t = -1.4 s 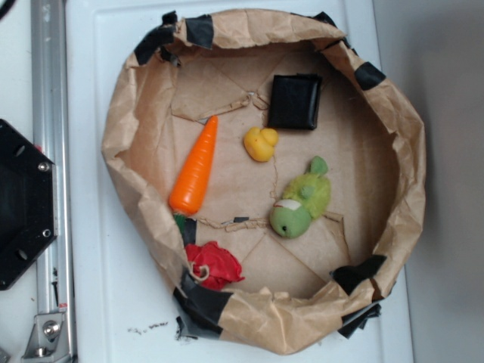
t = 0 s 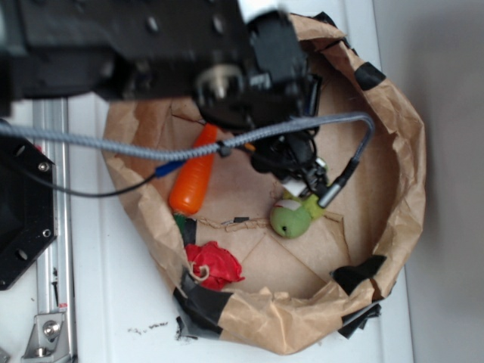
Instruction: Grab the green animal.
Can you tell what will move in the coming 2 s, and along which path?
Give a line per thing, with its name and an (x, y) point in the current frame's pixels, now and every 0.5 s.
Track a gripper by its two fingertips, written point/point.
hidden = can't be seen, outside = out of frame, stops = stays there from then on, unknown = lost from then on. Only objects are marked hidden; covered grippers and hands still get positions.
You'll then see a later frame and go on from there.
green plush animal: (302, 201) (310, 216) (320, 223) (305, 193) (272, 144)
black robot gripper: (292, 186)/(251, 115) (319, 235)/(277, 163) (338, 264)/(298, 194) (317, 231)/(289, 169) (278, 174)/(263, 123)

